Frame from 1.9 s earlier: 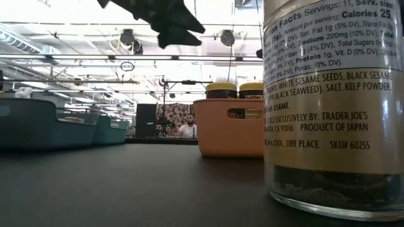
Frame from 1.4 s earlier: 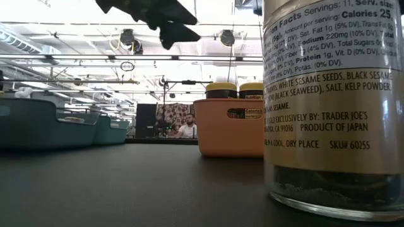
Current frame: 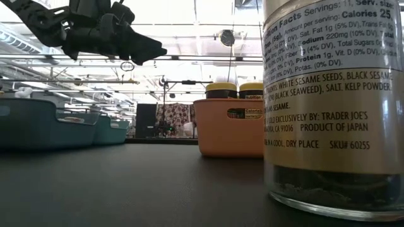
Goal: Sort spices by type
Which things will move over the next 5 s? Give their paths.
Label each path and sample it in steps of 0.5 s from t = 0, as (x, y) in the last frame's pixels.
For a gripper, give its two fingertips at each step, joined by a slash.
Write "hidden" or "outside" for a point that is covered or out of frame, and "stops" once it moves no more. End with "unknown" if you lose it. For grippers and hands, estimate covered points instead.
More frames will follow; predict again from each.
glass seasoning jar with gold label: hidden hidden hidden hidden hidden hidden hidden hidden hidden (236, 64) (223, 54)
left gripper: (162, 45)/(167, 52) (161, 47)/(167, 54) (160, 49)/(166, 57) (159, 51)/(165, 59) (159, 51)/(165, 59) (159, 51)/(165, 60) (158, 52)/(165, 60) (156, 45)/(164, 54) (157, 30)/(165, 41) (174, 24)/(178, 36) (198, 30)/(199, 41)
right gripper: outside outside outside outside outside outside outside outside outside (232, 50)/(252, 59) (223, 36)/(241, 48)

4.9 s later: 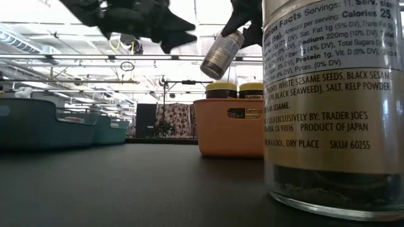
glass seasoning jar with gold label: (222, 54) (225, 54) (226, 55) (227, 56) (228, 57) (228, 57) (227, 56) (192, 59) (147, 64) (128, 87) (110, 109)
left gripper: (195, 27)/(197, 38) (208, 42)/(207, 49) (219, 51)/(216, 56) (227, 53)/(221, 57) (235, 55)/(226, 58) (240, 57)/(230, 58) (239, 57)/(230, 58) (203, 60)/(192, 61) (158, 64)/(145, 66) (139, 83)/(125, 84) (119, 103)/(105, 103)
right gripper: (222, 35)/(241, 48) (225, 36)/(242, 47) (226, 38)/(243, 47) (227, 40)/(243, 48) (228, 43)/(244, 49) (227, 43)/(244, 49) (226, 40)/(243, 48) (229, 42)/(242, 49) (234, 44)/(241, 51) (230, 47)/(237, 54) (226, 49)/(233, 57)

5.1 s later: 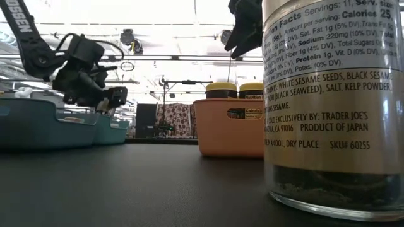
glass seasoning jar with gold label: (106, 113) (108, 117) (112, 120) (112, 122) stops
left gripper: (116, 107)/(101, 107) (118, 111)/(102, 112) (122, 113)/(106, 113) (122, 114)/(106, 114) (122, 114)/(105, 114) (122, 113)/(105, 113) (122, 113)/(104, 113) (121, 112)/(103, 112) (122, 109)/(98, 108) (122, 105)/(97, 105) (119, 78)/(92, 79)
right gripper: (225, 50)/(232, 58) (225, 48)/(232, 57) (225, 45)/(231, 55) (225, 45)/(230, 55) (225, 45)/(230, 55) (226, 45)/(231, 55) (226, 45)/(232, 55) (227, 45)/(232, 55) (227, 45)/(232, 55) (227, 45)/(232, 55) (218, 37)/(225, 49)

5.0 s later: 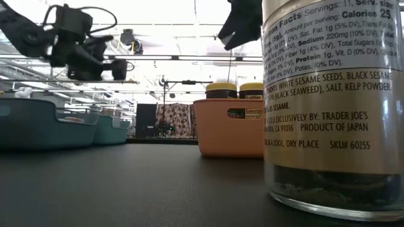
left gripper: (119, 78)/(92, 79) (142, 54)/(131, 68) (162, 39)/(162, 61) (159, 20)/(166, 47) (154, 1)/(167, 25) (164, 0)/(174, 13) (199, 0)/(206, 4) (232, 0)/(232, 0) (252, 0)/(244, 0) (270, 0)/(254, 3) (287, 0)/(268, 7)

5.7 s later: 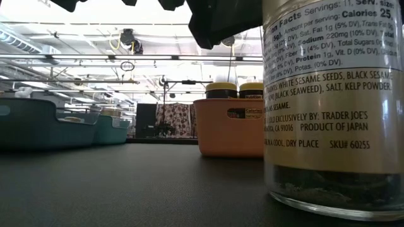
glass seasoning jar with gold label: (334, 102) (334, 102) (334, 102) (334, 102) (334, 102) (334, 102) (310, 82) (251, 30) (161, 18) (105, 32) (92, 53)
left gripper: (312, 0)/(287, 13) (328, 0)/(295, 38) (329, 0)/(299, 42) (328, 0)/(300, 40) (328, 0)/(300, 38) (328, 0)/(301, 34) (314, 0)/(288, 23) (278, 0)/(252, 0) (179, 5)/(153, 5) (117, 17)/(95, 16) (106, 43)/(85, 37)

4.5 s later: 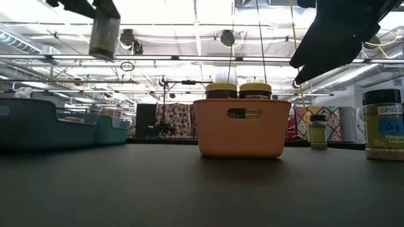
glass seasoning jar with gold label: (105, 32) (92, 53) (81, 71) (92, 84) (91, 94) (90, 105) (92, 110) (94, 112) (94, 112) (92, 118) (87, 122)
left gripper: (117, 17)/(95, 16) (106, 43)/(85, 37) (97, 62)/(75, 56) (108, 76)/(89, 67) (107, 86)/(88, 79) (107, 96)/(87, 90) (108, 100)/(88, 96) (109, 102)/(89, 98) (110, 103)/(89, 99) (109, 110)/(88, 105) (110, 110)/(86, 105)

